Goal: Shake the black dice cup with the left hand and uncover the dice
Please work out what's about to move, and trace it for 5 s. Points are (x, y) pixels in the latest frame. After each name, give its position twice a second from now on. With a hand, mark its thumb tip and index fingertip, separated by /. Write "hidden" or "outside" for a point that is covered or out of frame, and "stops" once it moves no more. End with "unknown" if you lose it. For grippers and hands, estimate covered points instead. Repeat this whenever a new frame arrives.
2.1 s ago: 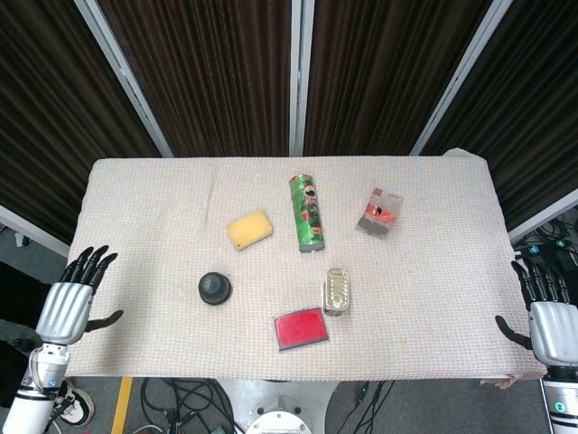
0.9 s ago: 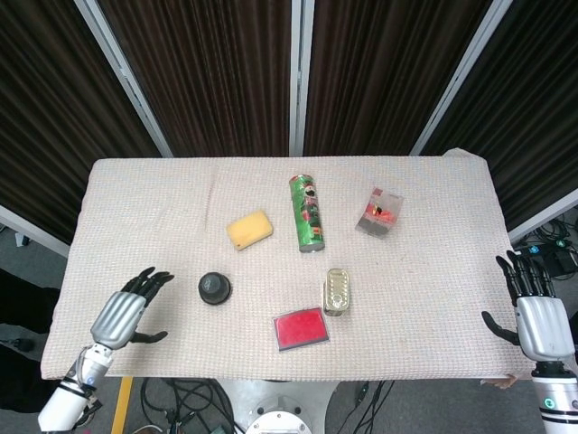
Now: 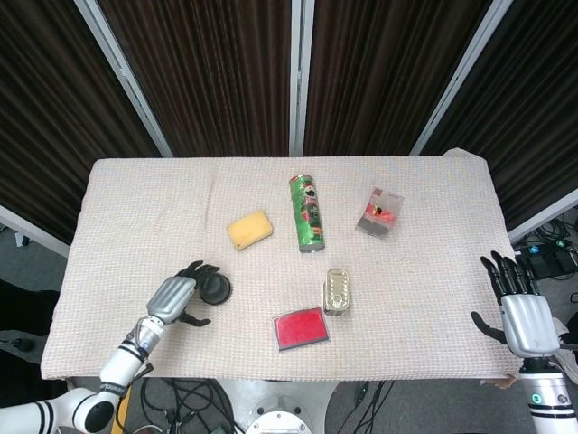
black dice cup cover: (214, 288) (214, 288) (214, 288) (214, 288) (214, 288) (214, 288) (213, 281) (209, 265) (206, 242) (200, 262) (219, 252)
black dice cup base: (215, 289) (215, 289) (215, 289) (215, 289) (215, 289) (215, 289) (214, 283) (211, 267) (208, 245) (201, 264) (221, 254)
left robot hand: (210, 321)/(219, 269) (219, 313)/(228, 261) (220, 308)/(228, 258) (220, 309)/(229, 260) (219, 308)/(228, 261) (220, 307)/(229, 263) (218, 301)/(227, 262) (215, 285)/(224, 248) (211, 264)/(221, 227) (201, 284)/(213, 248) (224, 274)/(235, 236)
right robot hand: (472, 313)/(481, 258) (475, 313)/(485, 258) (477, 313)/(488, 257) (479, 313)/(489, 257) (480, 313)/(491, 258) (481, 313)/(492, 258) (482, 314)/(494, 259) (486, 314)/(499, 259) (490, 314)/(505, 259) (495, 315)/(510, 259) (496, 315)/(512, 259)

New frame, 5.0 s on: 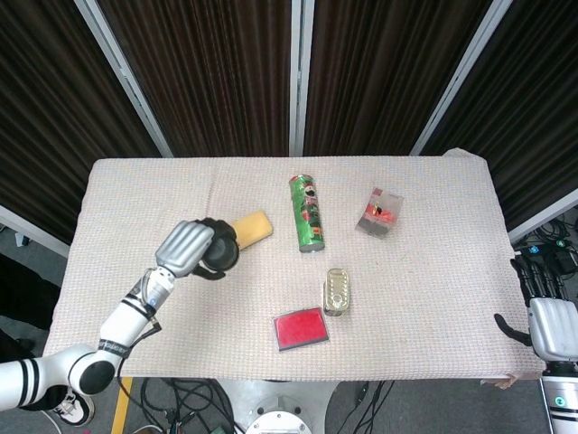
black dice cup cover: (219, 252) (238, 292) (174, 227) (222, 272) (245, 296) (203, 249) (216, 255) (239, 271) (226, 246) (215, 263) (195, 247)
black dice cup base: (221, 254) (238, 293) (175, 229) (223, 274) (247, 297) (204, 250) (216, 256) (240, 272) (227, 248) (217, 264) (197, 249)
left robot hand: (224, 274)/(235, 236) (236, 314)/(256, 278) (177, 247)/(187, 212) (220, 293)/(238, 258) (243, 317)/(264, 282) (204, 269)/(218, 233) (216, 275)/(230, 240) (239, 292)/(255, 256) (227, 267)/(241, 232) (219, 283)/(230, 247) (201, 268)/(209, 232)

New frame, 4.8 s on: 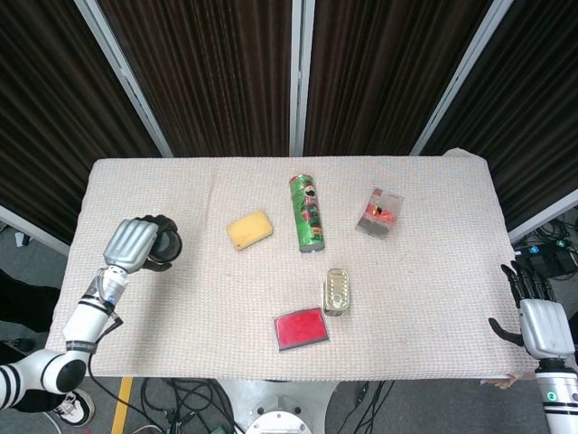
black dice cup cover: (163, 244) (243, 252) (251, 252) (204, 236) (243, 256) (213, 249) (215, 269) (202, 267) stops
black dice cup base: (165, 246) (244, 254) (252, 254) (206, 238) (244, 258) (215, 250) (216, 270) (203, 269) stops
left robot hand: (171, 265)/(176, 229) (246, 273)/(257, 237) (252, 273)/(266, 238) (208, 257)/(219, 221) (244, 277)/(259, 242) (216, 269)/(228, 234) (215, 289)/(228, 255) (204, 286)/(215, 252) (205, 286)/(216, 251) (204, 287)/(216, 248) (199, 287)/(215, 245)

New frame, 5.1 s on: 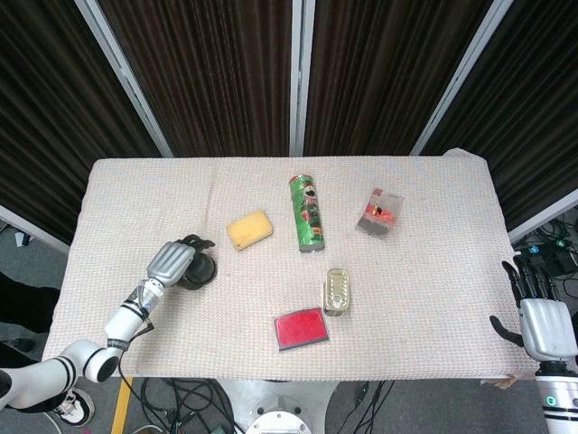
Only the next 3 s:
black dice cup cover: (201, 269) (201, 269) (201, 267) (193, 255) (176, 236) stops
left robot hand: (198, 287)/(214, 244) (192, 286)/(211, 243) (193, 284)/(212, 247) (186, 272)/(203, 232) (171, 254)/(184, 209) (172, 252)/(185, 201) (154, 270)/(155, 217)

